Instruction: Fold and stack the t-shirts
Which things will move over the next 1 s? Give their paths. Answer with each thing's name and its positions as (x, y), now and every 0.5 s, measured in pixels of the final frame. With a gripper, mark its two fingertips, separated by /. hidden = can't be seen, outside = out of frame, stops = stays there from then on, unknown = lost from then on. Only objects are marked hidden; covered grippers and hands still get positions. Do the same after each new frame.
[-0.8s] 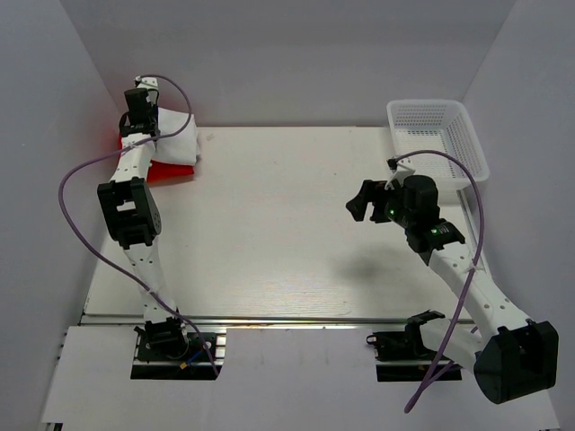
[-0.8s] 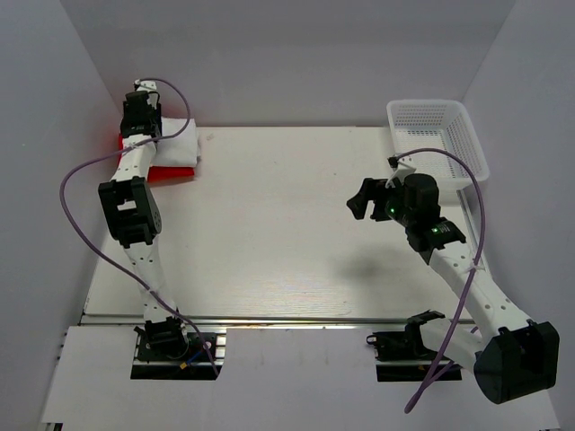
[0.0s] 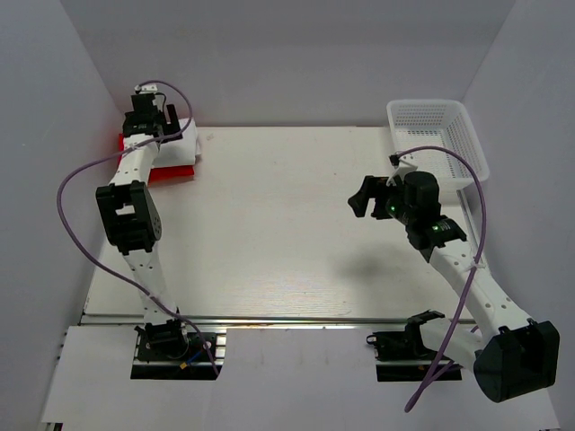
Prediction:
robot's left gripper: (148, 139)/(175, 134) (233, 195)/(262, 195) (252, 227)/(281, 231)
robot's right gripper: (350, 200)/(375, 198) (353, 229)/(377, 230) (352, 242)/(376, 241)

